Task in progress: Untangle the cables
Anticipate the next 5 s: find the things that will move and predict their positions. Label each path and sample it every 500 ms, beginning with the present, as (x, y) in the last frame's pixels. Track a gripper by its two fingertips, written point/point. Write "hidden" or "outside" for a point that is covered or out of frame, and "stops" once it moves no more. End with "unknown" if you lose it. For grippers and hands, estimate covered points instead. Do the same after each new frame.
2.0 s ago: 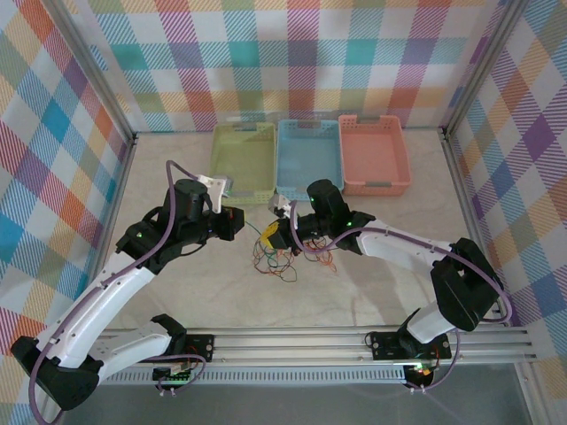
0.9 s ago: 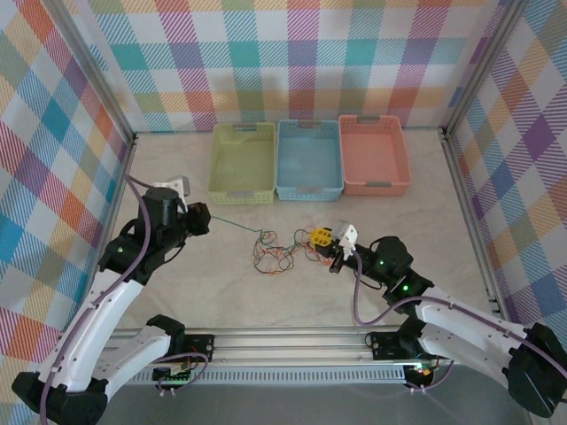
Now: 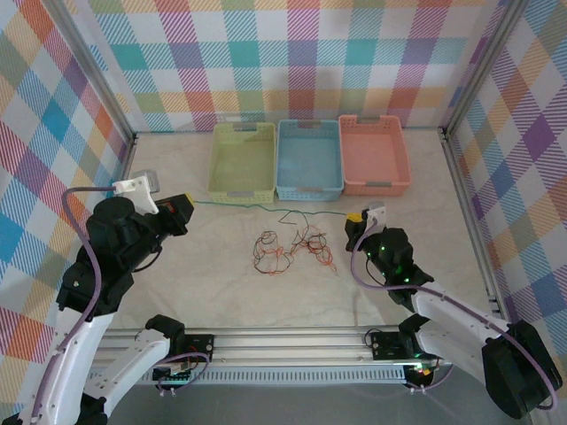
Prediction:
green cable: (269, 209) (260, 211) (245, 202) (249, 205) (238, 200) (232, 198) (232, 201) (238, 209) (263, 229) (263, 226) (269, 206)
black cable: (302, 236) (300, 243) (293, 242) (291, 243) (299, 236) (303, 233) stops
robot's left gripper: (187, 194)/(188, 194) (195, 166)/(196, 166) (177, 147)/(178, 147) (192, 145)/(193, 145) (184, 144)/(185, 144) (123, 153)/(124, 153) (135, 151)/(137, 150) (184, 156)/(185, 156) (217, 167)/(217, 167) (217, 170)/(218, 170) (213, 183)/(214, 183)
robot's right gripper: (350, 215)/(350, 215) (324, 229)/(338, 218) (319, 230)/(335, 214) (281, 256)/(284, 231) (283, 234)/(284, 233) (316, 224)/(316, 224) (314, 233)/(320, 226) (306, 222)/(315, 199) (259, 213)/(265, 190) (251, 217)/(255, 210) (253, 190)/(254, 190)

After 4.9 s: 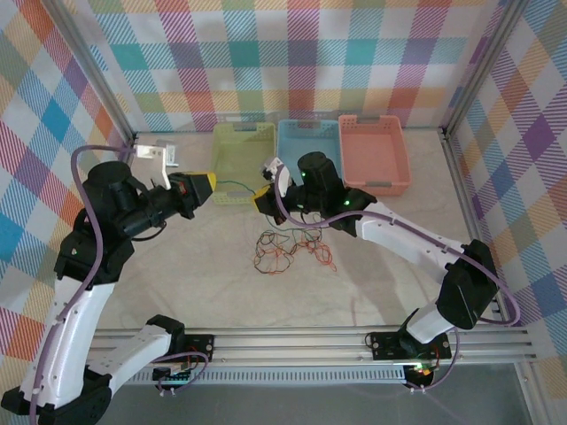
green cable: (266, 211) (282, 189) (299, 168) (339, 146) (366, 136) (373, 139) (378, 143) stops
robot's left gripper: (213, 175)/(214, 175) (222, 219)/(223, 219) (224, 218)/(228, 218) (203, 229)/(223, 226) (205, 233)/(225, 230) (206, 235)/(225, 232) (207, 235)/(227, 232) (211, 237)/(230, 233) (230, 246)/(247, 241) (248, 246)/(262, 243) (258, 248)/(260, 247)
robot's right gripper: (252, 200)/(252, 200) (255, 165)/(255, 165) (261, 162)/(262, 161) (351, 129)/(351, 129) (383, 116)/(383, 116) (386, 119)/(387, 119) (397, 128)/(398, 128) (388, 128)/(399, 134) (346, 140)/(358, 143) (319, 201)/(330, 200) (319, 207)/(330, 206)

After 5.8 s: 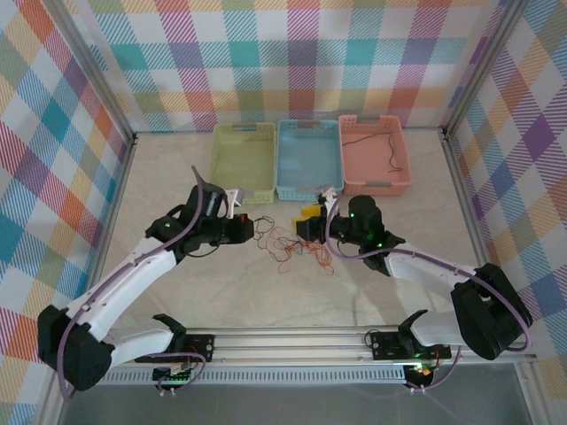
black cable: (268, 236) (265, 231) (265, 230) (264, 233) (263, 233) (262, 231) (260, 228) (260, 227) (260, 226) (262, 224) (267, 220)
robot's left gripper: (254, 229)/(254, 229) (253, 233)/(253, 233) (254, 235)/(254, 235) (252, 235)/(252, 235) (247, 232)/(247, 232) (247, 232)/(247, 232) (246, 233)/(246, 233) (245, 234)/(245, 234) (248, 238)/(248, 239) (249, 245)/(250, 245) (244, 253)/(244, 253)
robot's right gripper: (292, 221)/(301, 213) (275, 237)/(281, 222) (269, 224)/(275, 214) (278, 225)/(285, 214) (281, 226)/(288, 214) (268, 234)/(274, 221) (258, 219)/(263, 213) (254, 209)/(258, 204) (256, 204)/(258, 201) (262, 193)/(263, 193) (288, 180)/(289, 180)

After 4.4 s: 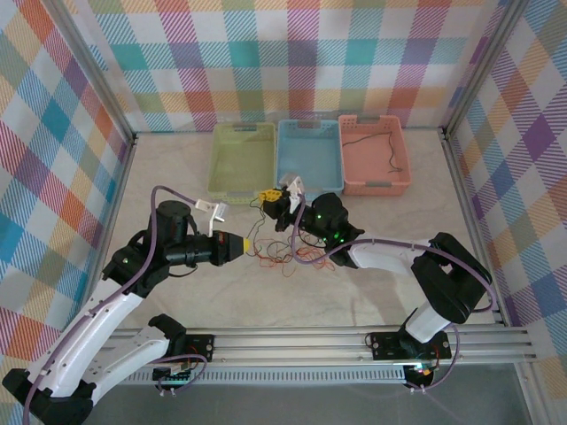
black cable: (261, 225) (266, 221) (271, 217) (268, 218) (254, 225) (245, 200) (243, 189) (241, 189) (240, 189) (241, 186) (262, 183)
orange cable: (276, 254) (278, 251) (279, 247) (280, 246) (276, 259) (272, 251) (275, 247) (274, 247) (274, 247) (276, 245) (283, 236)
orange cable: (311, 256) (311, 256) (311, 256) (311, 255) (310, 257) (307, 257) (306, 257) (304, 257) (303, 257) (301, 257) (297, 253)
robot's left gripper: (249, 243)/(249, 243) (247, 253)/(247, 253) (239, 247)/(239, 247) (233, 241)/(234, 241) (224, 200)/(225, 200) (217, 158)/(217, 158) (217, 148)/(217, 148) (212, 148)/(212, 148) (211, 149)/(211, 149) (213, 151)/(213, 151) (196, 198)/(224, 199)
robot's right gripper: (261, 195)/(261, 194) (279, 184)/(279, 183) (299, 179)/(300, 179) (297, 187)/(300, 182) (288, 222)/(293, 200) (273, 249)/(274, 227) (246, 245)/(247, 224) (250, 231)/(253, 218) (255, 228)/(258, 210) (244, 216)/(244, 215) (268, 182)/(268, 182)

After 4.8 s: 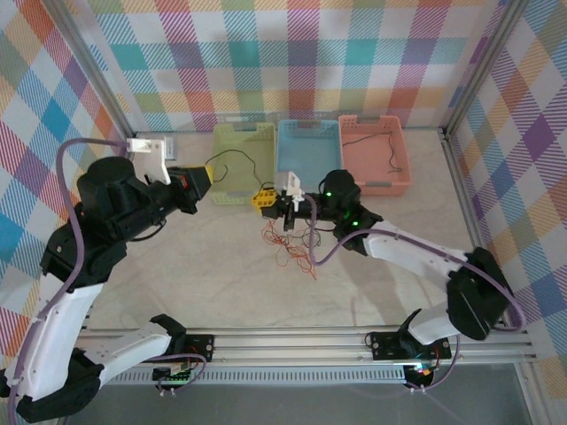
black cable: (250, 179) (276, 187) (293, 193) (294, 194) (294, 196) (302, 196) (352, 200) (360, 194) (360, 196) (360, 200) (360, 203)
black cable: (299, 234) (295, 238) (291, 241) (291, 241) (291, 241) (287, 239) stops
orange cable: (281, 240) (286, 232) (290, 227) (290, 227) (290, 228) (283, 223) (258, 232) (244, 237) (234, 238) (225, 240) (216, 241)
orange cable: (299, 256) (295, 250) (291, 246) (291, 246) (291, 246) (290, 242) (301, 238) (309, 244) (307, 261) (304, 278) (301, 295)
robot's left gripper: (210, 168)/(212, 168) (219, 230)/(243, 233) (258, 224)/(272, 230) (275, 216)/(288, 222) (280, 215)/(288, 219) (269, 215)/(270, 215) (225, 233)/(225, 233) (208, 237)/(208, 237) (186, 241)/(186, 241) (180, 241)/(180, 241) (194, 228)/(194, 228)
robot's right gripper: (252, 201)/(252, 200) (280, 168)/(280, 167) (287, 164)/(287, 163) (286, 165)/(287, 165) (286, 167)/(287, 166) (296, 166)/(297, 165) (373, 150)/(374, 149) (400, 143)/(401, 143) (468, 160)/(469, 159) (515, 178)/(516, 178) (402, 144)/(403, 143)

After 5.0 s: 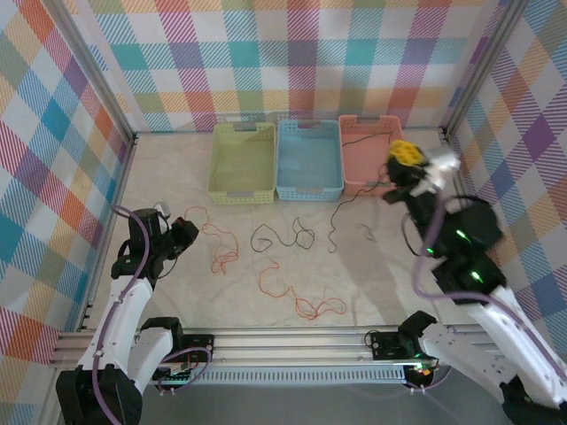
black cable: (360, 204) (325, 157) (314, 149) (309, 151) stops
orange cable: (215, 241) (221, 242) (224, 244) (225, 244) (226, 245) (226, 246) (227, 247) (228, 240) (237, 242) (244, 244) (248, 244)
robot's left gripper: (195, 228)/(195, 228) (206, 228)/(206, 228) (208, 231)/(208, 231) (210, 233)/(210, 233) (211, 232)/(211, 232) (211, 234)/(211, 234) (212, 231)/(212, 231) (211, 214)/(211, 214) (221, 221)/(221, 221) stops
robot's right gripper: (393, 142)/(393, 142) (329, 118)/(330, 118) (324, 94)/(325, 94) (311, 131)/(323, 129) (318, 139)/(331, 135) (318, 190)/(329, 187) (299, 220)/(308, 214) (291, 224)/(300, 216) (264, 234)/(270, 215) (234, 219)/(239, 198) (224, 212)/(231, 197)

